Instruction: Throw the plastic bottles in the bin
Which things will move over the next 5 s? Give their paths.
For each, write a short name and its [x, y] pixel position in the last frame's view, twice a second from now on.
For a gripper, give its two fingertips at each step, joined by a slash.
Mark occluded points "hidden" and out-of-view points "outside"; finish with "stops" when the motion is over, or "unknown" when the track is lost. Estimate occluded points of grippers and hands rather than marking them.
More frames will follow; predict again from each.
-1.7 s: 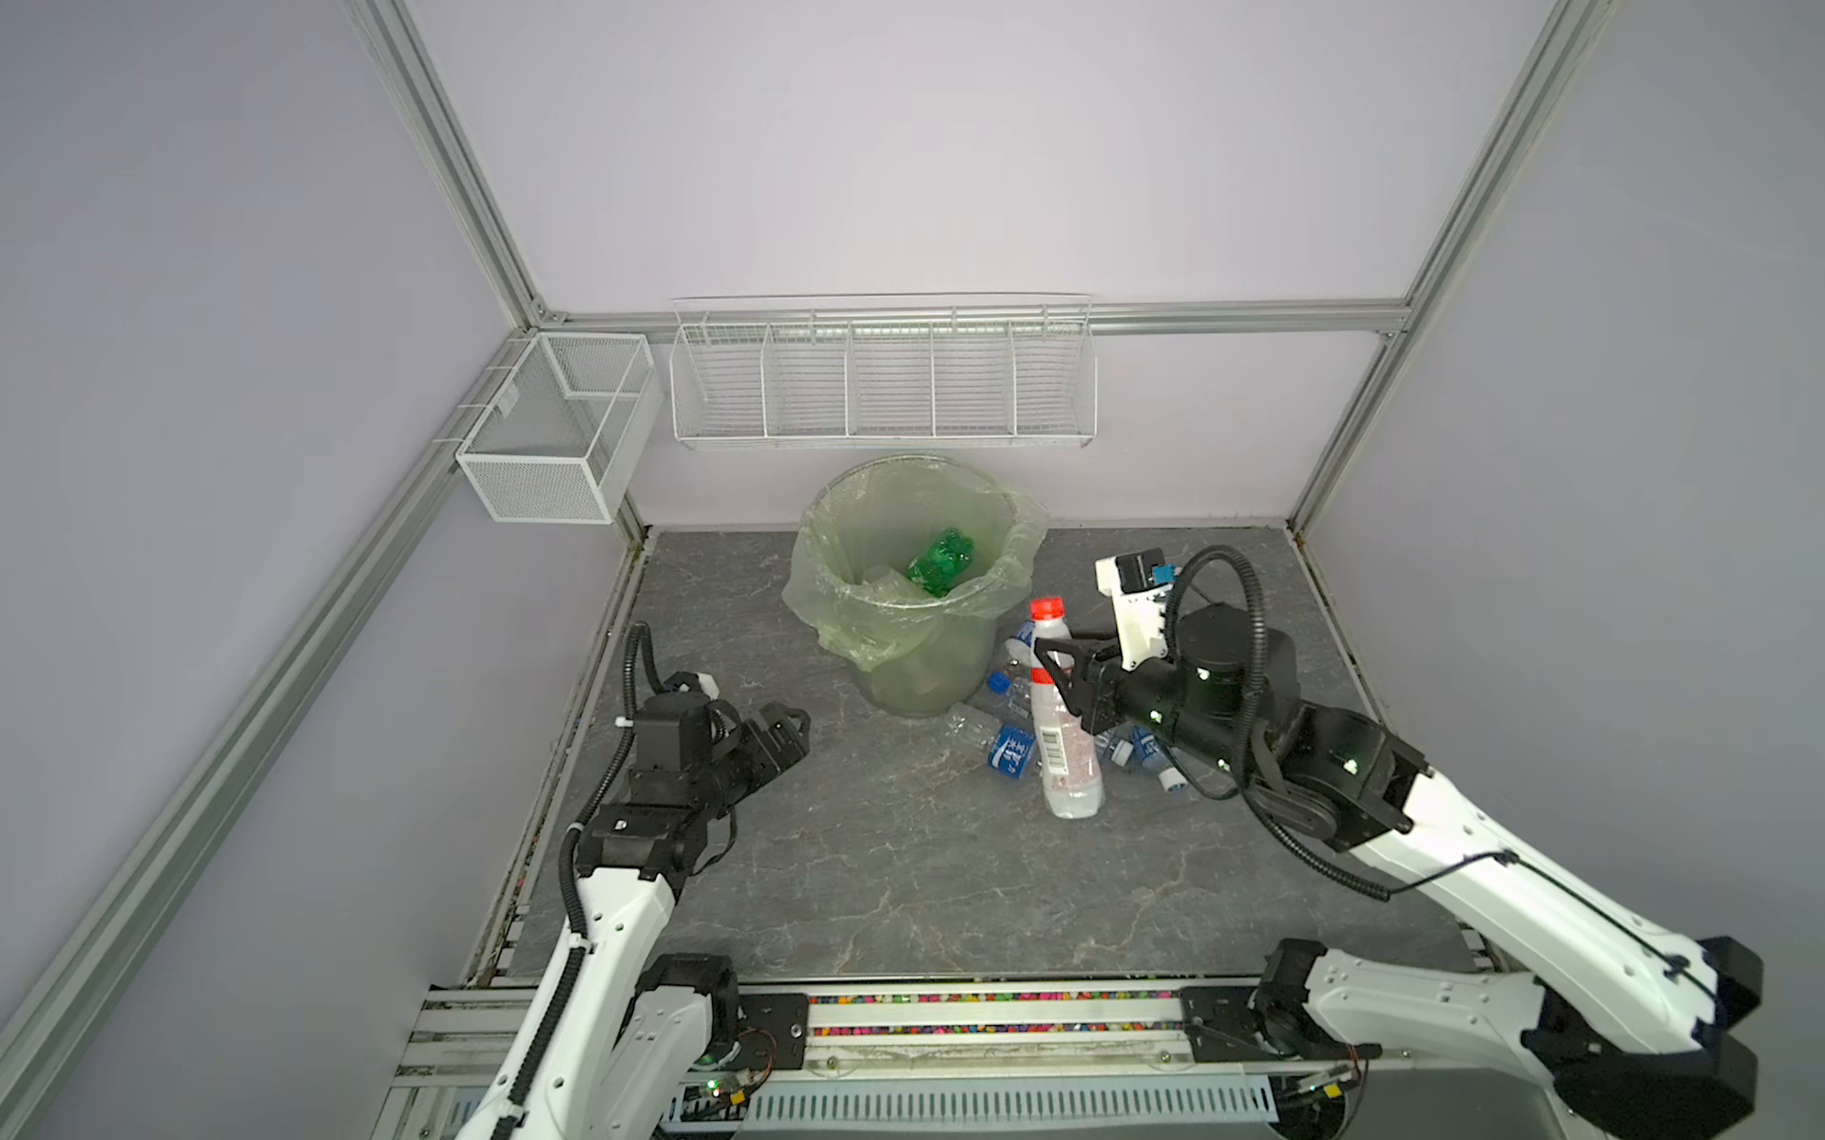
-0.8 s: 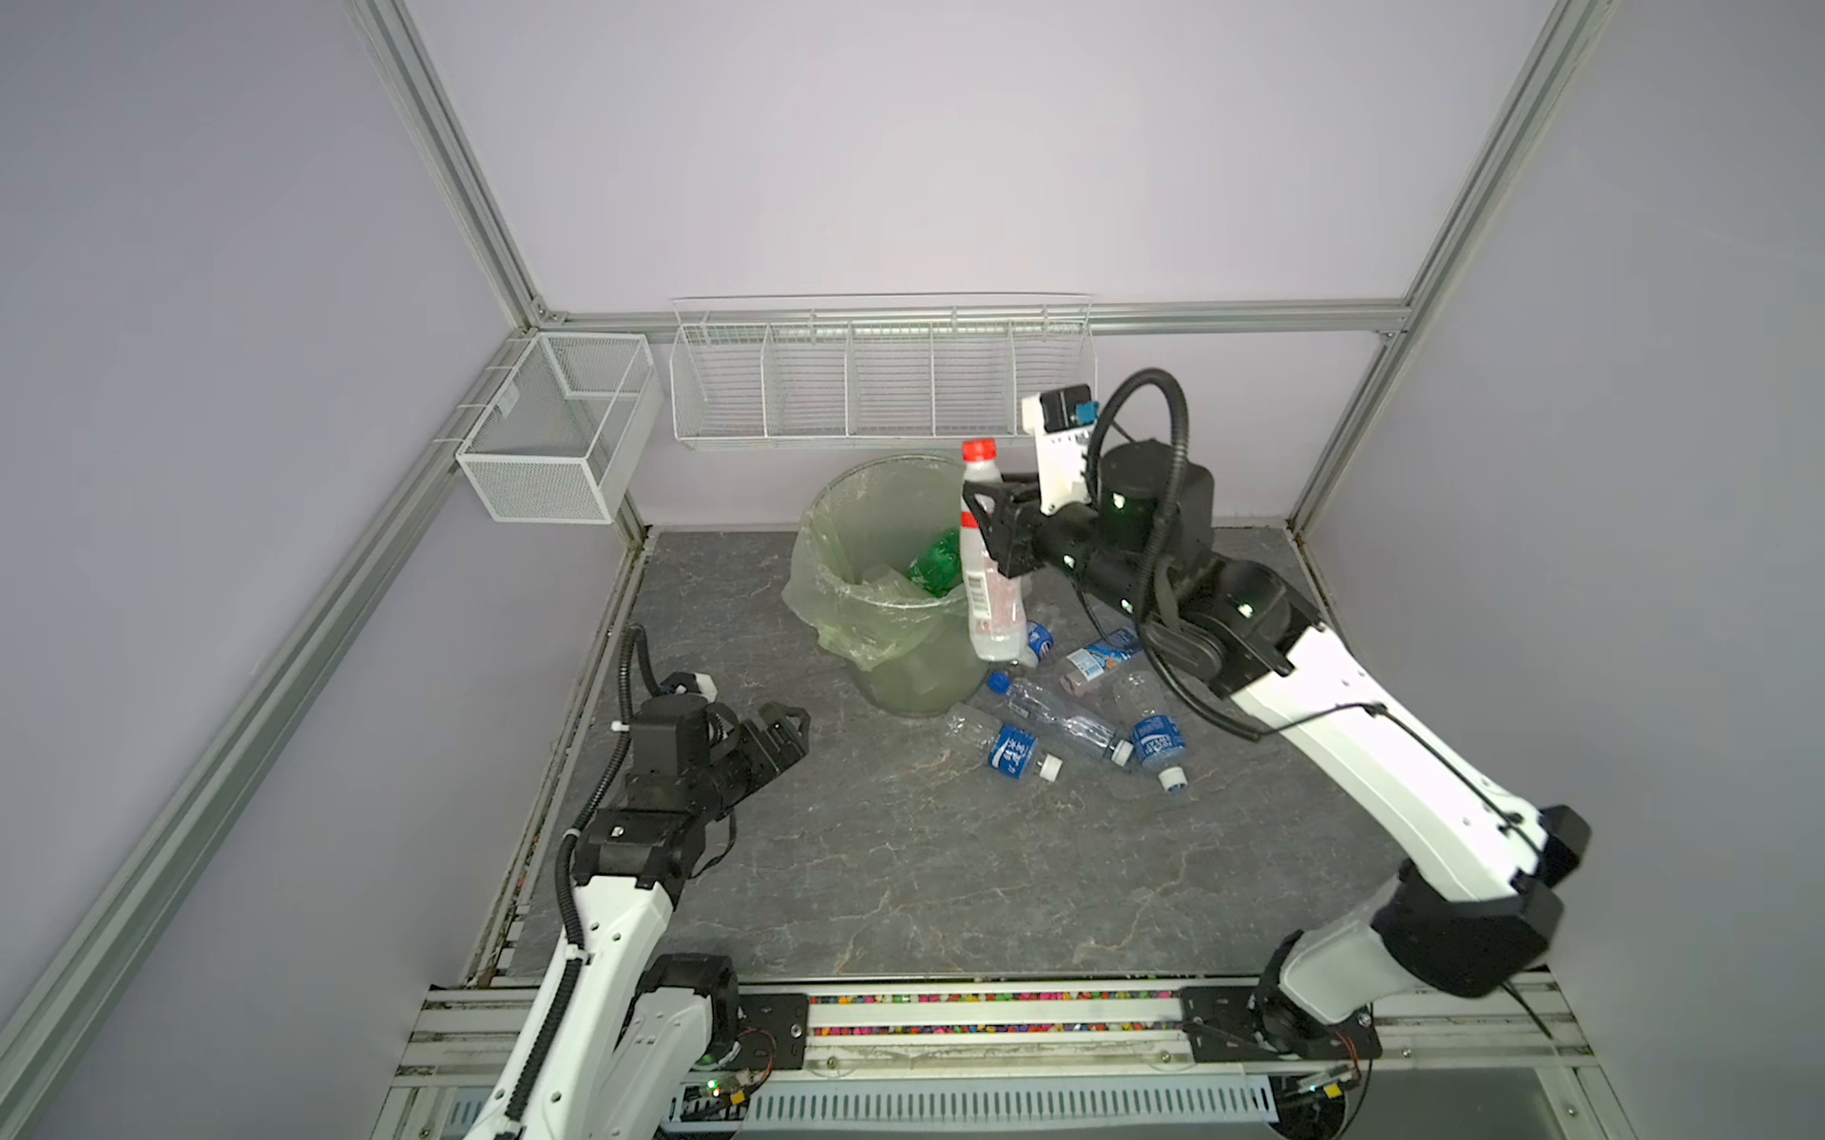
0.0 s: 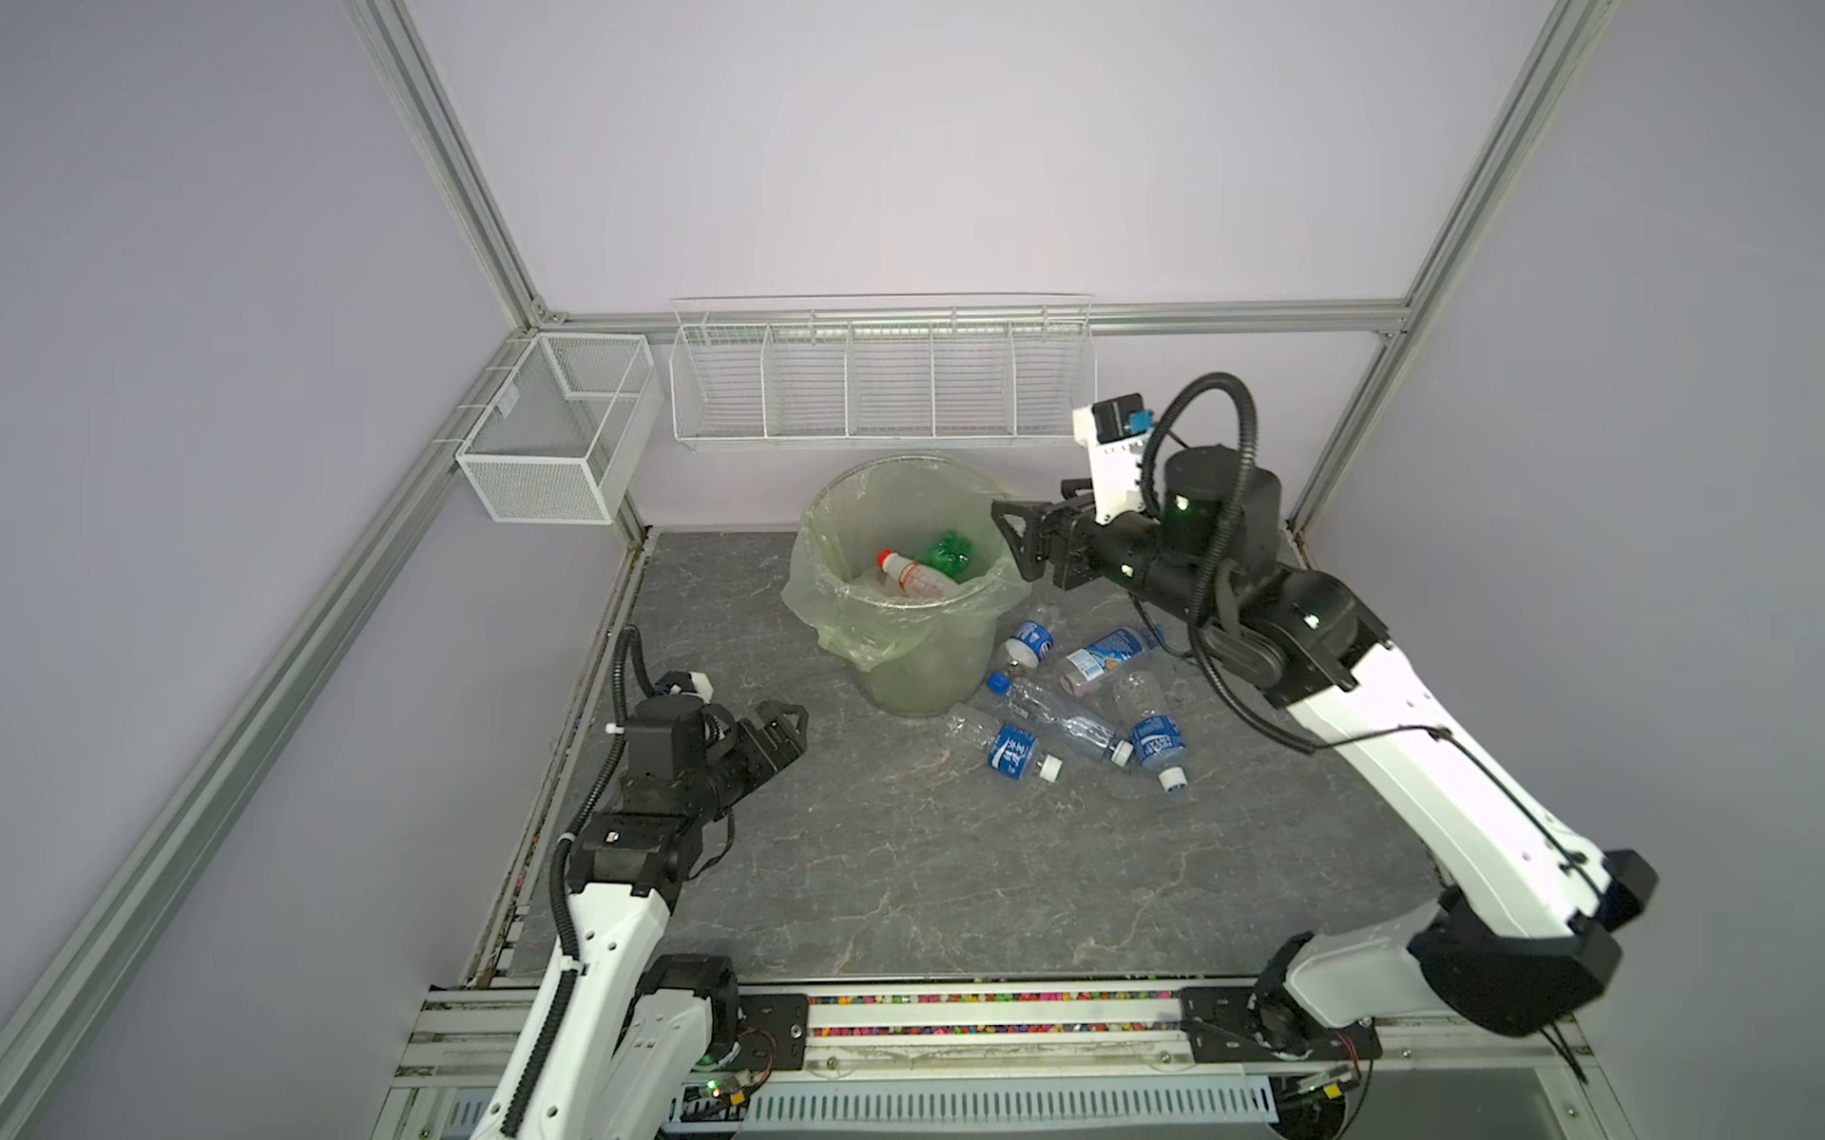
robot's left gripper: [748, 756]/[803, 713] [774, 757]/[829, 717] [786, 768]/[838, 727] [789, 783]/[842, 740] [789, 791]/[844, 748] [785, 786]/[842, 745] [781, 784]/[839, 744] [770, 785]/[829, 744] stops
robot's right gripper: [992, 509]/[1059, 487] [1046, 628]/[1110, 613] [1076, 690]/[1141, 678] [1068, 734]/[1130, 718] [1045, 763]/[1102, 741] [1028, 773]/[1081, 747] [999, 759]/[1048, 727] [988, 761]/[1035, 727] [980, 763]/[1028, 726] [985, 758]/[1016, 736] [990, 782]/[1020, 761]

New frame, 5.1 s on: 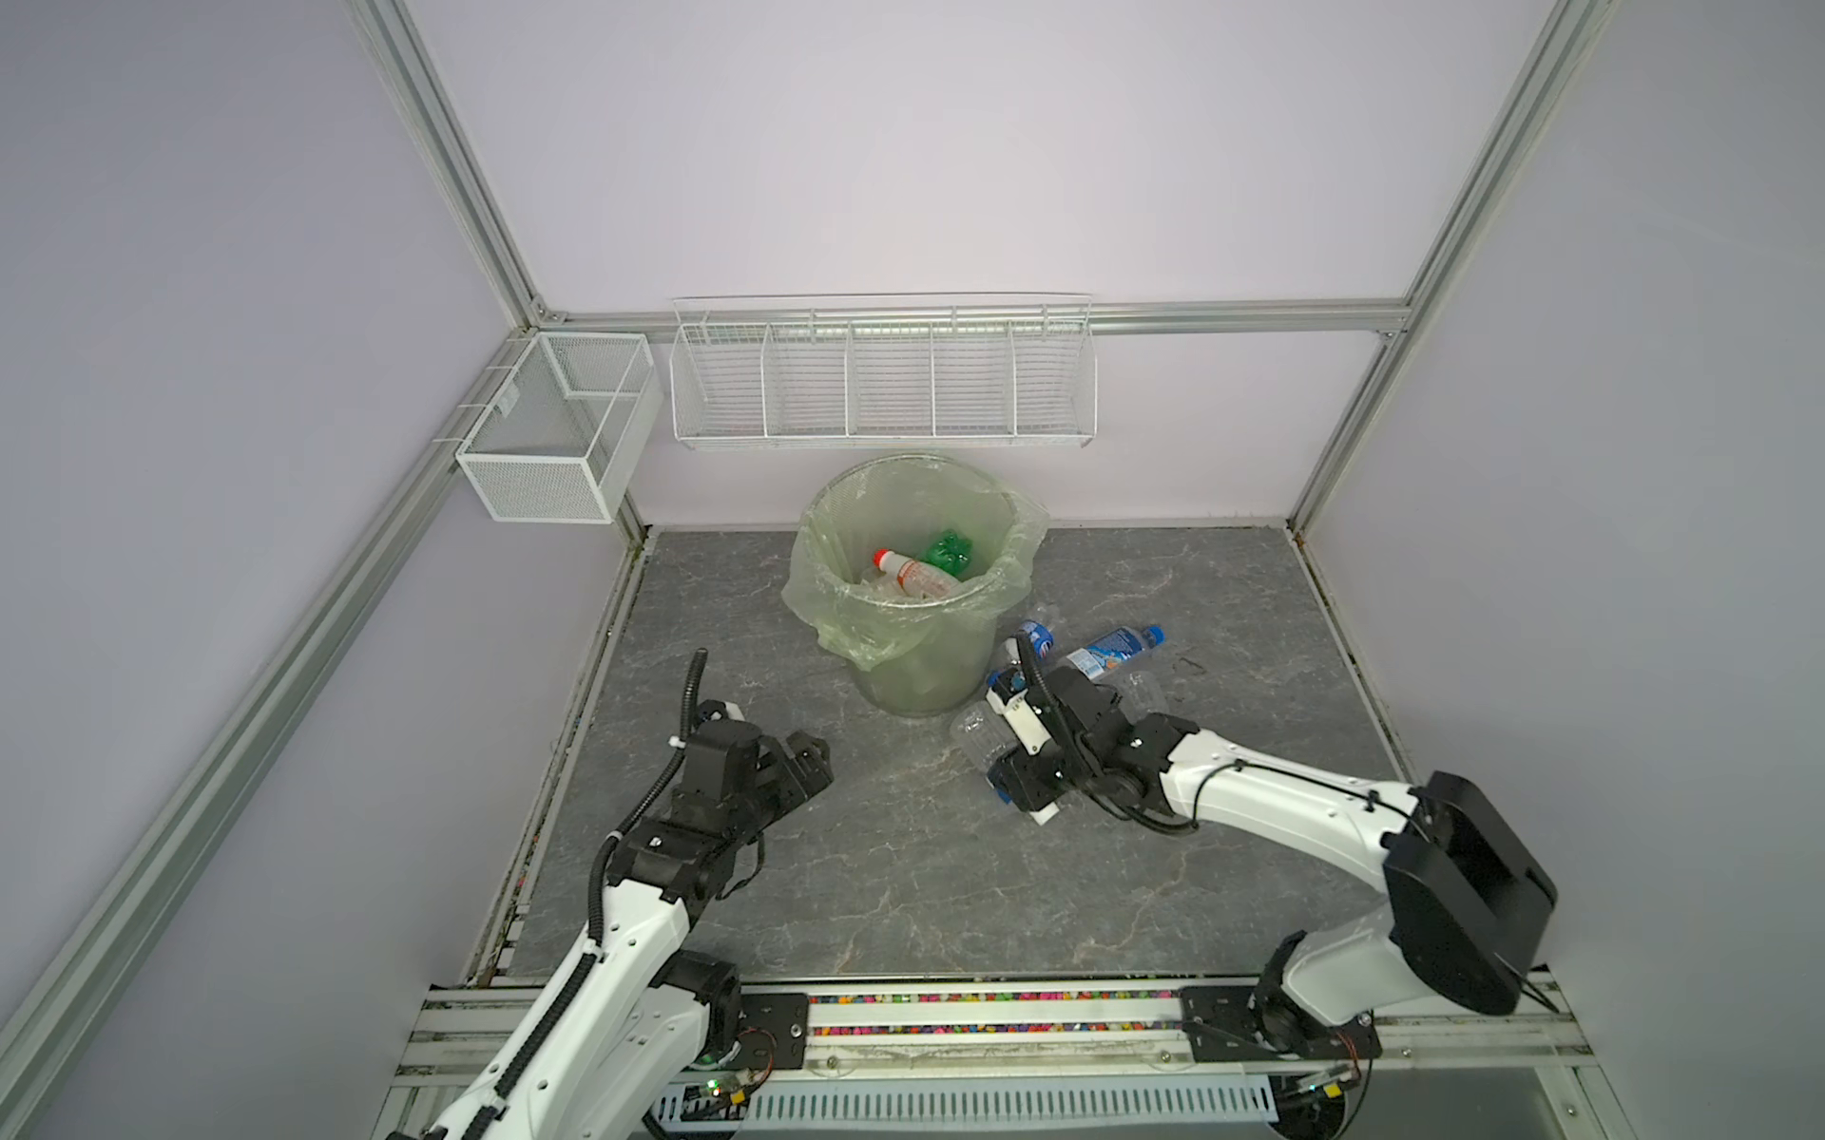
blue-label bottle with white cap: [1004, 764] [1018, 742] [1029, 711] [1029, 665] [1029, 639] [1009, 584] [912, 556] [890, 567] stops
robot's left gripper: [764, 789]/[824, 748] [766, 788]/[826, 747] [765, 779]/[824, 739] [761, 778]/[823, 739] [764, 779]/[825, 741] [764, 779]/[825, 741] [769, 777]/[829, 739] [774, 774]/[834, 737] [798, 786]/[853, 747] [844, 818]/[903, 779] [944, 753]/[1008, 718]
robot's right gripper: [993, 779]/[1023, 759] [1012, 774]/[1043, 756] [1019, 731]/[1051, 715] [1021, 685]/[1054, 670] [1008, 643]/[1042, 629] [1016, 630]/[1053, 620] [931, 499]/[998, 487] [1013, 550]/[1083, 535] [1050, 632]/[1116, 619] [1119, 708]/[1186, 699] [1197, 753]/[1267, 751]

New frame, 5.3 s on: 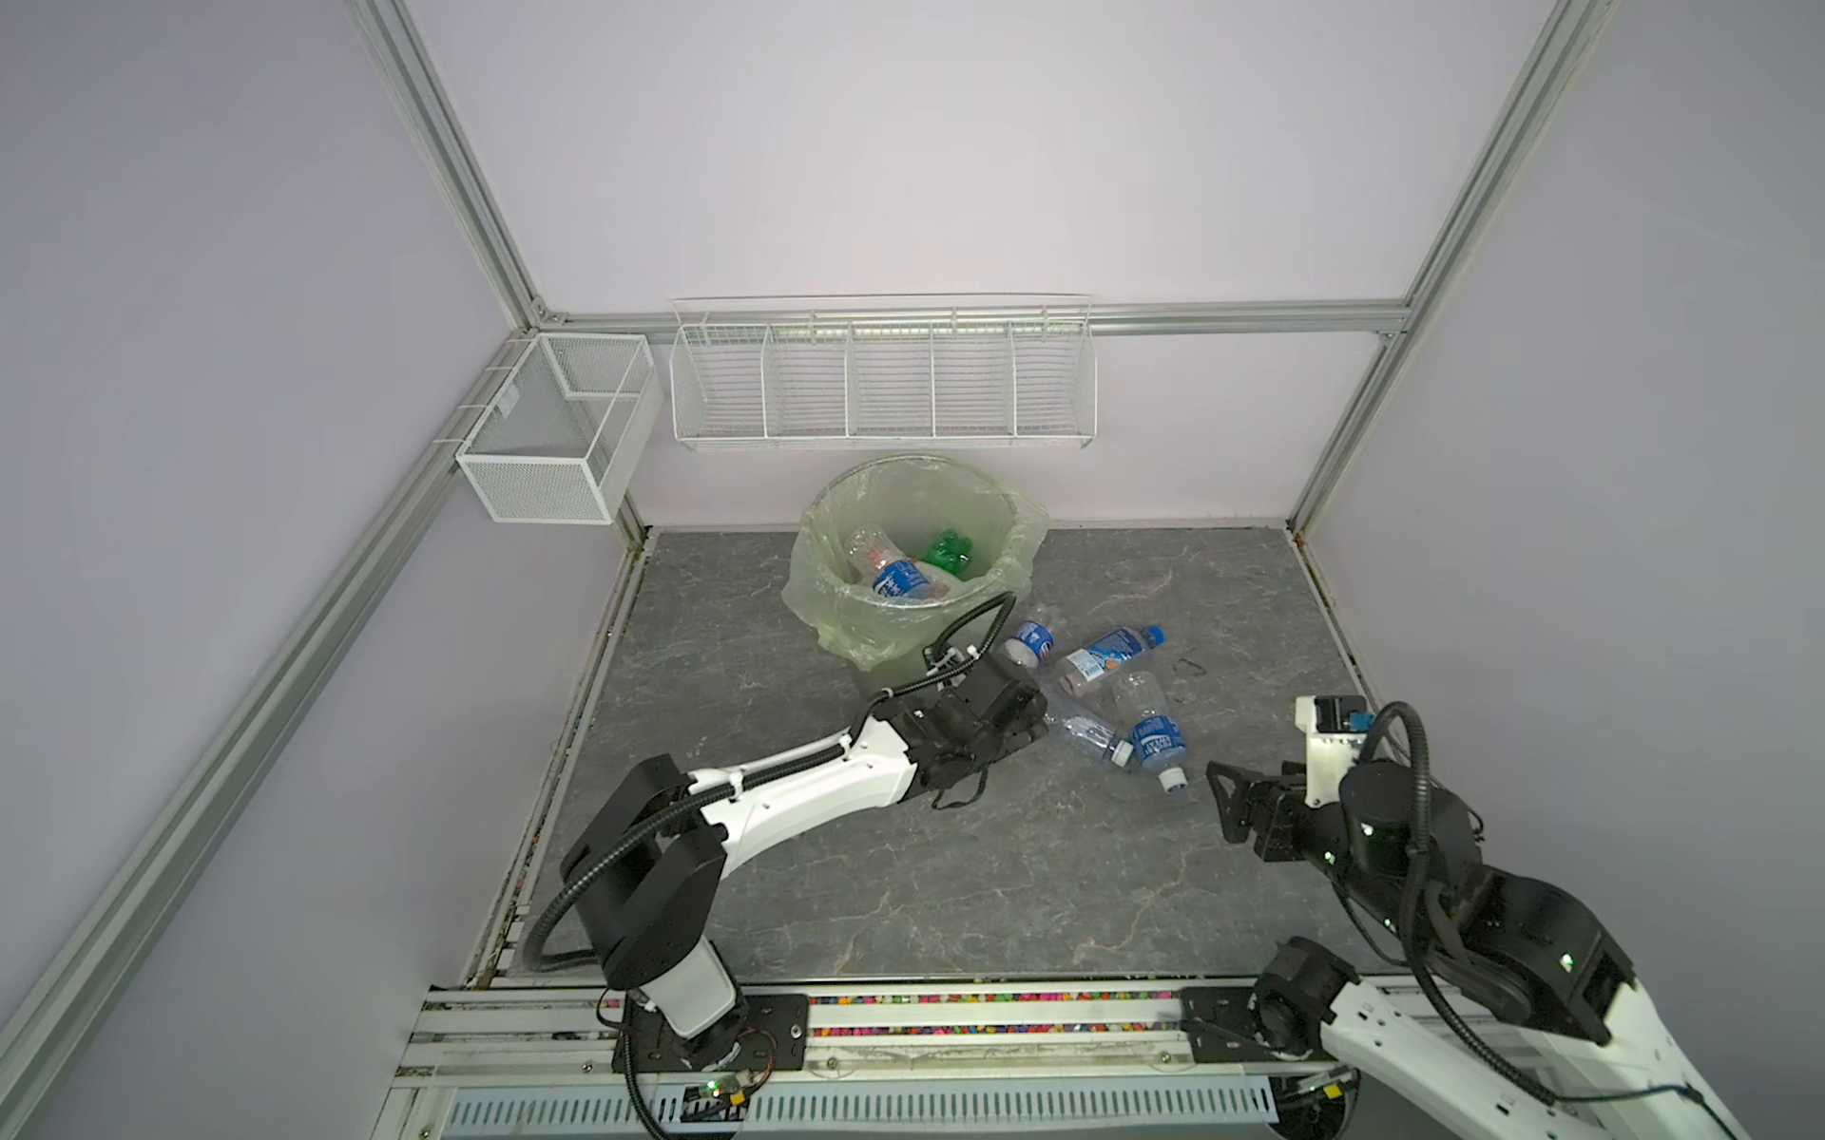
clear bottle with white cap: [1069, 724] [1069, 724] [1069, 725] [1069, 726] [1065, 731] [1058, 747] [1061, 782] [1061, 789] [1049, 789] [1015, 764] [947, 752]
robot's left gripper: [975, 742]/[1033, 710] [1017, 727]/[1073, 697] [1017, 725]/[1066, 693] [1017, 731]/[1061, 698] [1020, 729]/[1057, 700] [1025, 734]/[1053, 713] [1023, 759]/[1055, 743] [1032, 753]/[1067, 745] [1025, 747]/[1062, 746] [991, 726]/[1031, 727] [928, 708]/[967, 705]
robot's right gripper: [1210, 766]/[1281, 766] [1240, 786]/[1311, 791] [1246, 790]/[1317, 796] [1245, 795]/[1316, 803] [1246, 795]/[1318, 802] [1247, 794]/[1319, 802] [1251, 790]/[1324, 801] [1222, 782]/[1297, 791] [1178, 772]/[1251, 779] [1153, 768]/[1224, 774] [1127, 760]/[1197, 765]

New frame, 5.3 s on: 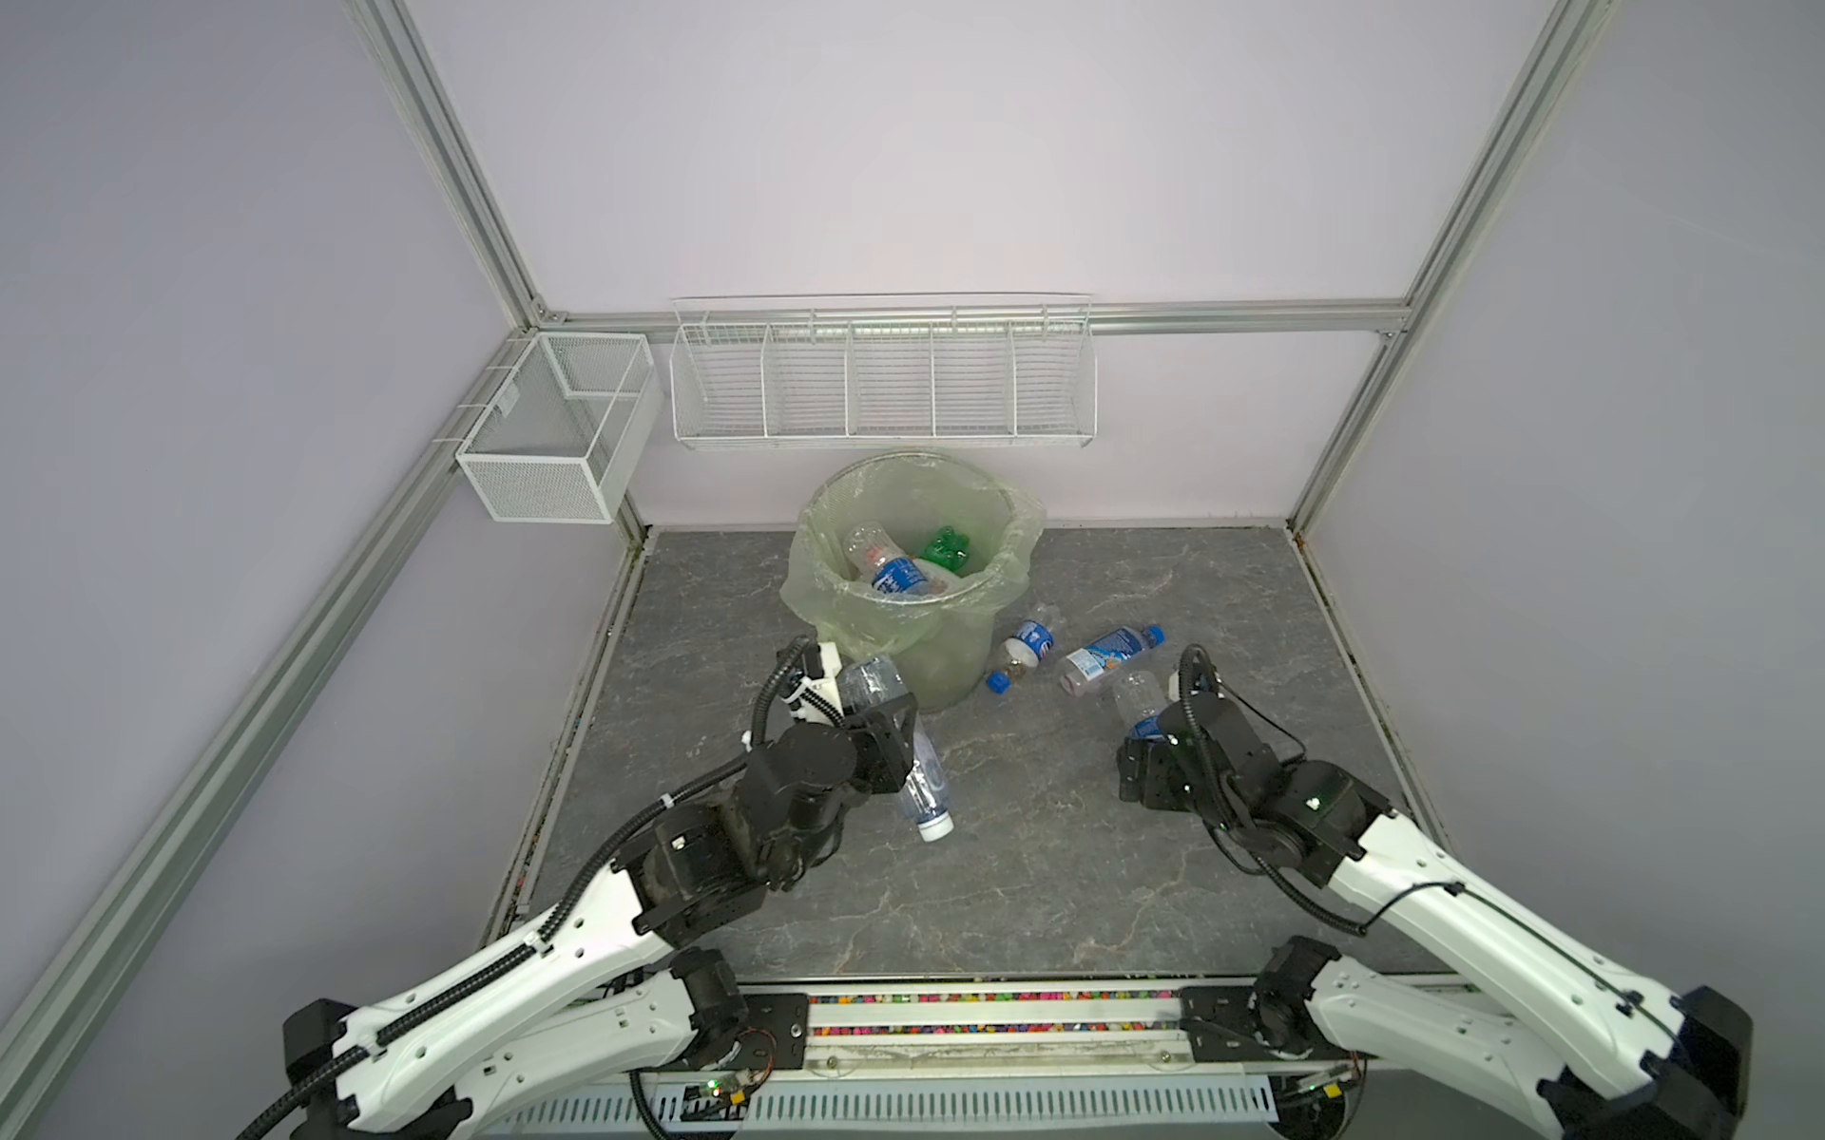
clear bottle with white cap: [901, 744] [842, 744] [830, 698] [891, 611] [936, 546] stops
robot's left gripper: [873, 706]/[913, 700] [803, 711]/[842, 700] [796, 675]/[833, 657] [855, 476]/[910, 424] [819, 518]/[880, 471] [804, 588]/[871, 553] [807, 625]/[872, 594] [812, 669]/[873, 639] [812, 714]/[871, 682] [808, 729]/[867, 696] [800, 732]/[862, 700]

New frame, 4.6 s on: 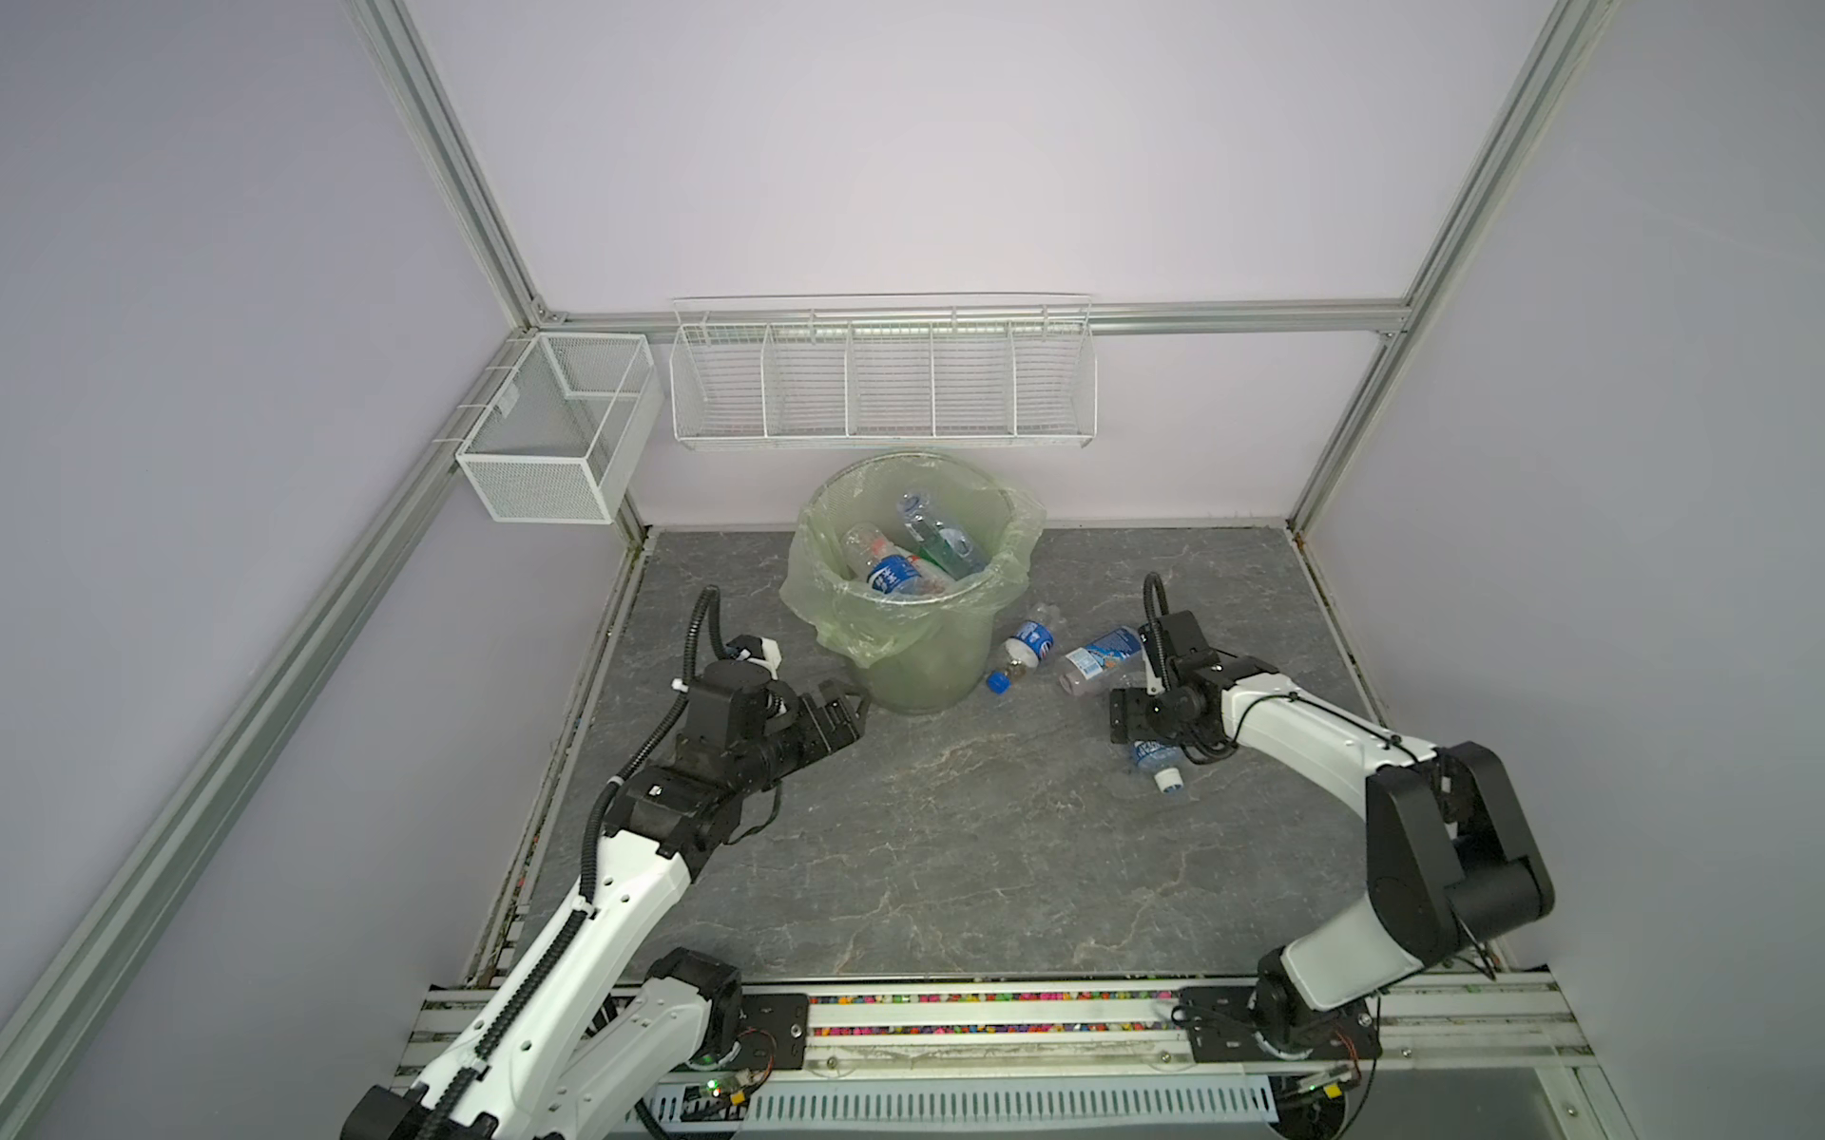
blue-label bottle with white cap: [1149, 730] [1147, 730] [1145, 730] [1144, 730] [1144, 720] [1136, 723] [1125, 722] [1108, 687] [1083, 701] [996, 570] [889, 552]
robot's left gripper: [806, 728]/[866, 696] [798, 733]/[860, 701] [792, 742]/[853, 710] [791, 751]/[852, 718] [781, 752]/[847, 722] [784, 743]/[848, 712] [767, 737]/[831, 704] [769, 734]/[833, 700] [771, 752]/[833, 716] stops
robot's right gripper: [1114, 725]/[1175, 727] [1110, 727]/[1176, 728] [1116, 730]/[1169, 729] [1121, 731]/[1161, 731] [1124, 717]/[1165, 718] [1117, 723]/[1155, 723] [1105, 722]/[1141, 719] [1088, 692]/[1123, 686] [1058, 704]/[1094, 690] [996, 598]/[1037, 588] [894, 551]/[958, 531]

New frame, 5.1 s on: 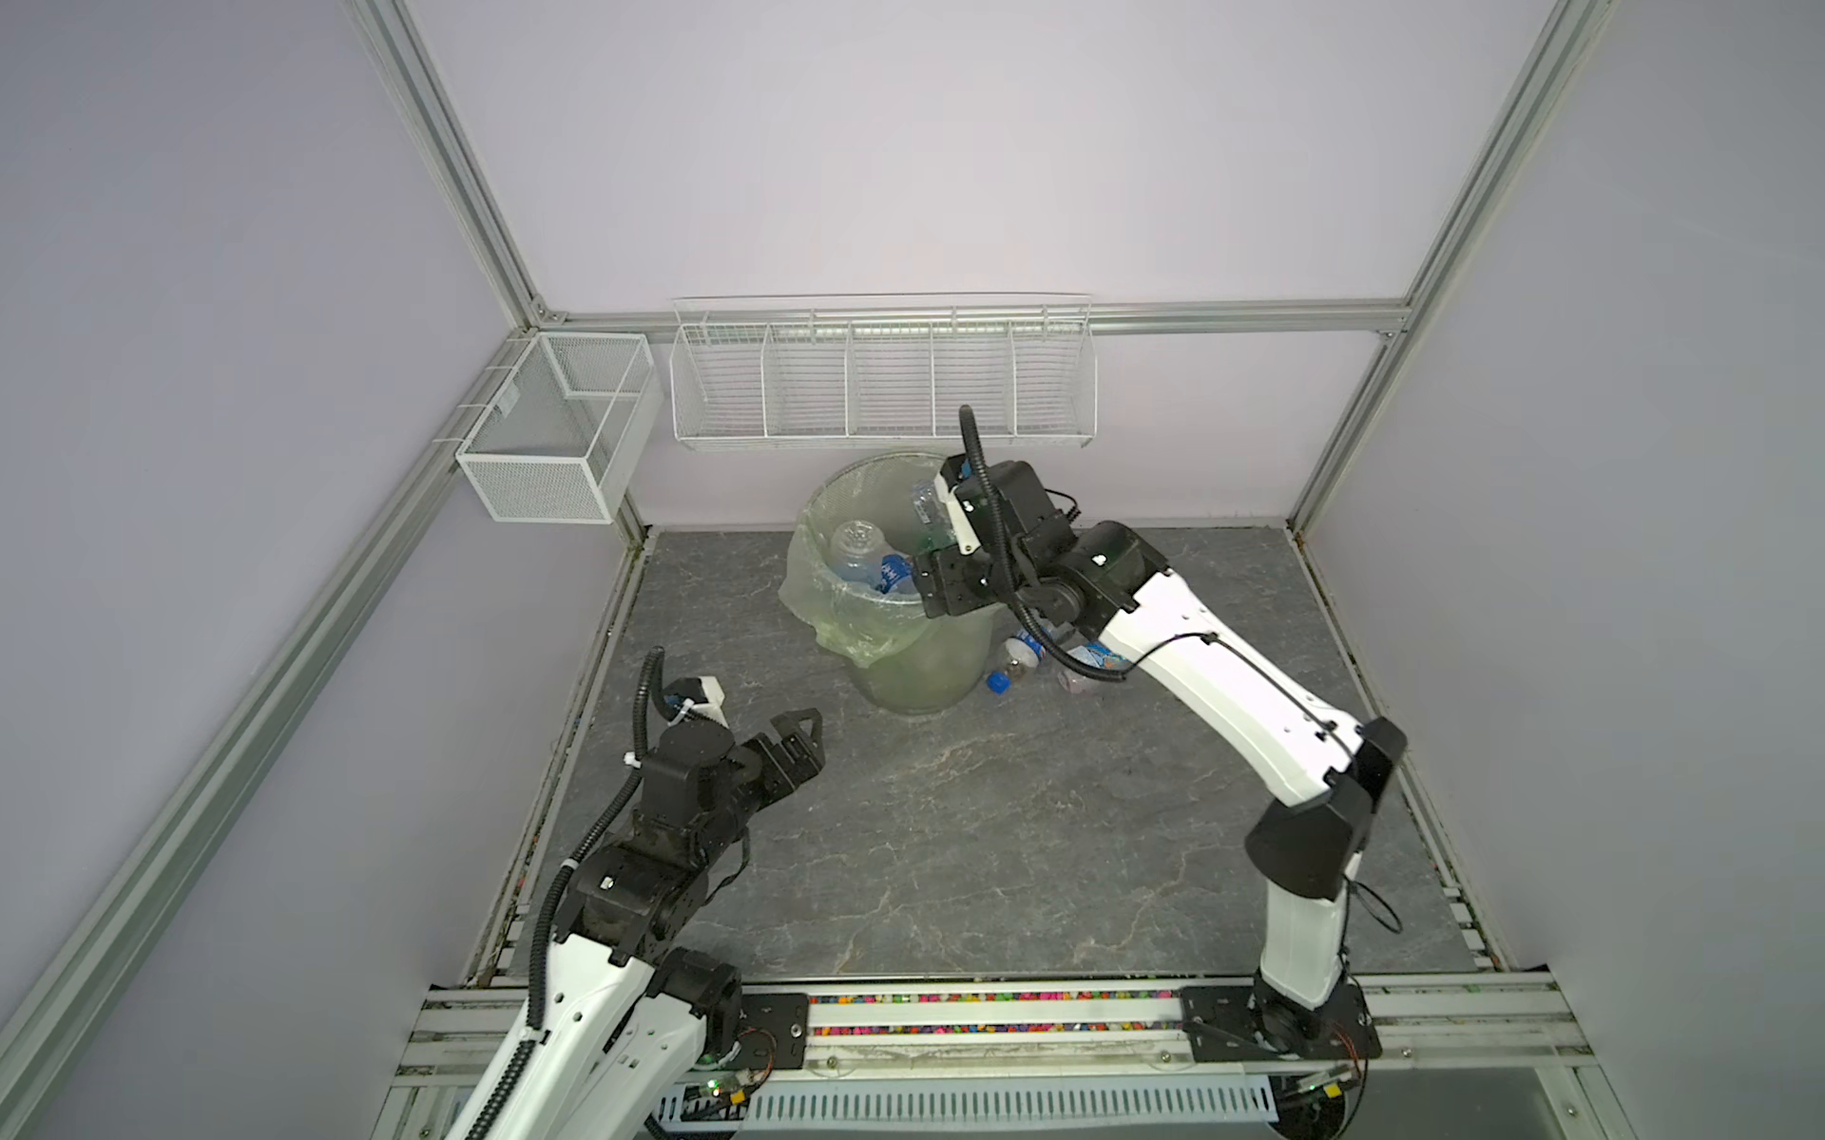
robot's right gripper: [915, 574]/[980, 553] [987, 606]/[1053, 587] [1052, 634]/[1120, 629] [1098, 648]/[1169, 660] [1120, 635]/[1189, 664] [1123, 632]/[1185, 670] [1127, 635]/[1181, 676] [1115, 626]/[1165, 667] [1085, 621]/[1128, 661] [1078, 651]/[1121, 693] [1100, 683]/[1134, 715]

